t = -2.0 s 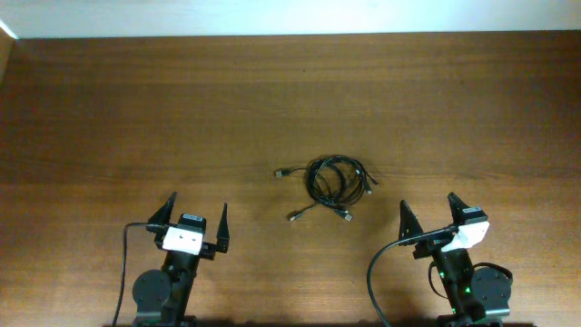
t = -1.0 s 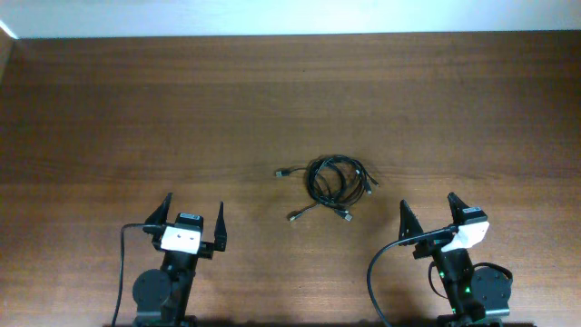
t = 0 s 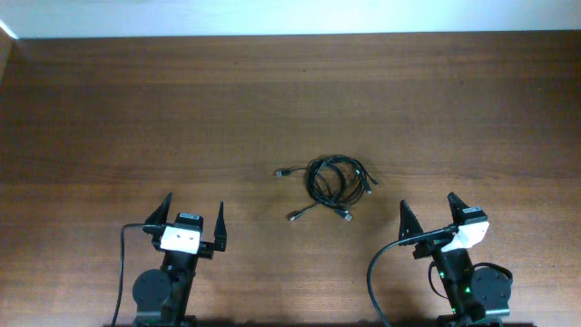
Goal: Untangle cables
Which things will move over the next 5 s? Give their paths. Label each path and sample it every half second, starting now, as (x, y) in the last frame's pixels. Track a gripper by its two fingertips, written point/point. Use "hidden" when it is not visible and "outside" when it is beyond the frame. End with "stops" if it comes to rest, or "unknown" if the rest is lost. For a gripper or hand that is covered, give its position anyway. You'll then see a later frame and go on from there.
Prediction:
tangled black cables: (336, 183) (336, 183) (336, 183) (336, 183) (336, 183) (336, 183) (336, 183) (332, 197) (317, 140) (309, 112) (295, 127)
robot's left gripper: (172, 195)/(221, 203) (165, 196)/(216, 205) (192, 152)/(236, 169) (269, 134)/(298, 159) (302, 150)/(327, 175) (304, 150)/(326, 173) (306, 171)/(322, 189) (316, 182)/(316, 182) (304, 144)/(304, 144) (287, 96)/(287, 96) (270, 108)/(270, 108)

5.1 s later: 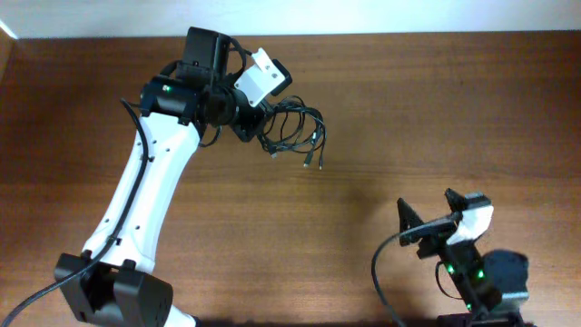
tangled black cables: (292, 130) (297, 143) (304, 151) (318, 158) (329, 149) (337, 139) (335, 126) (343, 139) (351, 151) (348, 148) (337, 148)
robot's left gripper: (272, 111)/(272, 111) (280, 126)/(280, 126) (281, 133)/(281, 133) (315, 137)/(315, 137) (323, 132)/(323, 132) (300, 105)/(300, 105) (270, 96)/(270, 96) (233, 95)/(280, 90) (230, 100)/(277, 109) (254, 108)/(295, 125) (267, 83)/(304, 119)
robot's right gripper: (401, 201)/(445, 191) (367, 178)/(401, 169) (361, 160)/(387, 148) (361, 155)/(382, 141) (369, 149)/(370, 149) (376, 145)/(376, 145) (377, 143)/(378, 143) (380, 144)/(380, 144) (380, 144)/(380, 144) (376, 136)/(376, 136) (360, 137)/(360, 136)

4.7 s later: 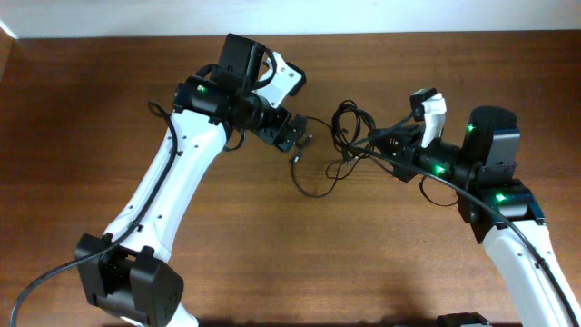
tangled black cables: (345, 145) (331, 149) (321, 153) (320, 152) (315, 149) (310, 146) (302, 139) (287, 120) (287, 118) (299, 128) (312, 138)
robot's left gripper: (267, 107)/(303, 132) (267, 81)/(304, 119) (274, 84)/(309, 123) (285, 99)/(316, 138) (304, 125)/(305, 127) (298, 119)/(298, 119) (281, 110)/(281, 111) (241, 87)/(241, 88) (257, 94)/(257, 94) (260, 97)/(260, 97) (288, 110)/(288, 110)
robot's right gripper: (371, 134)/(371, 134) (358, 136)/(358, 136) (357, 134)/(357, 134) (357, 132)/(357, 132) (357, 135)/(357, 134) (356, 137)/(358, 131) (356, 136)/(360, 121) (368, 102)/(375, 96) (365, 104)/(379, 93) (358, 119)/(371, 98) (361, 112)/(369, 98)

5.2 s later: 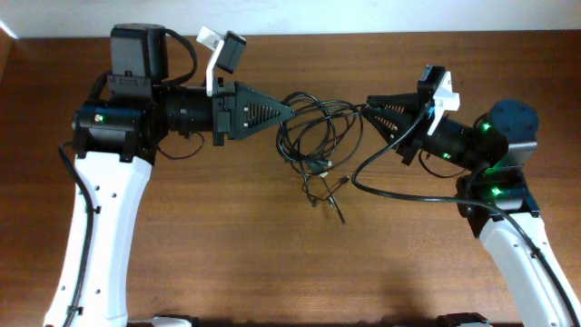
tangled black cables: (318, 143) (324, 143) (330, 143) (333, 142) (324, 122) (326, 118) (333, 119) (339, 121) (329, 115) (318, 119) (314, 122)
robot's left gripper: (288, 110)/(288, 110) (302, 117)/(302, 117) (310, 112)/(310, 112) (311, 106)/(311, 107) (295, 95)/(295, 95) (290, 92)/(290, 93) (289, 91)/(290, 92) (289, 91)/(290, 92) (279, 84)/(279, 84) stops
robot's right gripper: (363, 109)/(367, 101) (360, 112)/(368, 98) (360, 113)/(365, 101) (365, 102)/(365, 102) (389, 88)/(389, 88) (416, 96)/(416, 96) (442, 102)/(443, 102) (456, 112)/(456, 113) (437, 118)/(464, 130) (384, 106)/(411, 109) (393, 121)/(433, 130)

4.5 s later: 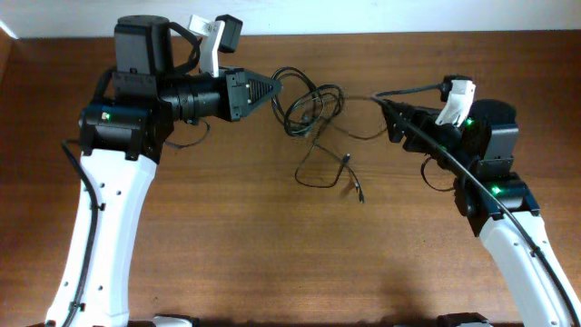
tangled black cables: (318, 119) (314, 122) (310, 124) (298, 139) (299, 141) (300, 144) (301, 145) (301, 146) (302, 148) (259, 193) (259, 193)
robot's left gripper: (277, 85)/(277, 85) (276, 84)/(276, 84) (275, 83)/(275, 83) (259, 101)/(259, 101) (262, 103)/(263, 103) (268, 107)/(268, 107) (269, 107)/(269, 107) (277, 115)/(279, 112) (286, 120)/(289, 116) (268, 129)/(284, 110) (193, 172)/(231, 150)
robot's right gripper: (384, 106)/(411, 109) (393, 121)/(433, 130) (400, 133)/(442, 144) (377, 120)/(410, 129) (376, 121)/(407, 131) (375, 121)/(406, 132) (348, 134)/(377, 139) (308, 155)/(337, 150) (311, 150)/(342, 147) (304, 156)/(335, 156) (305, 155)/(337, 155)

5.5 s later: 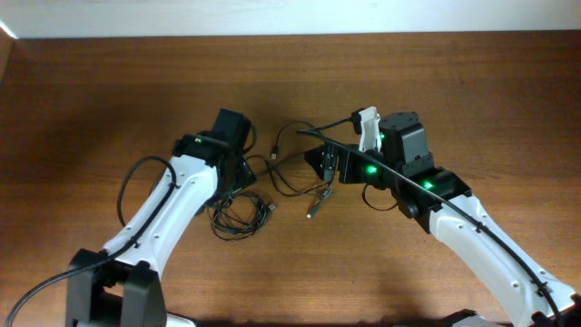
tangled black cables: (259, 193) (259, 193) (259, 193) (259, 190) (258, 181) (252, 156) (261, 141) (270, 130) (269, 133) (266, 142) (264, 152)
robot's left gripper: (200, 201)/(237, 180) (197, 218)/(232, 198) (207, 213)/(232, 198) (224, 199)/(230, 197) (220, 188)/(220, 188) (210, 155)/(210, 155) (259, 132)/(259, 132) (268, 105)/(268, 105) (267, 108)/(267, 108) (257, 136)/(257, 136) (248, 136)/(248, 136)
robot's right gripper: (306, 155)/(338, 156) (307, 156)/(339, 156) (307, 157)/(339, 158) (307, 158)/(340, 159) (309, 158)/(341, 160) (301, 160)/(330, 160) (298, 163)/(327, 161) (298, 163)/(327, 161) (297, 160)/(326, 158) (320, 127)/(346, 128) (301, 143)/(325, 141)

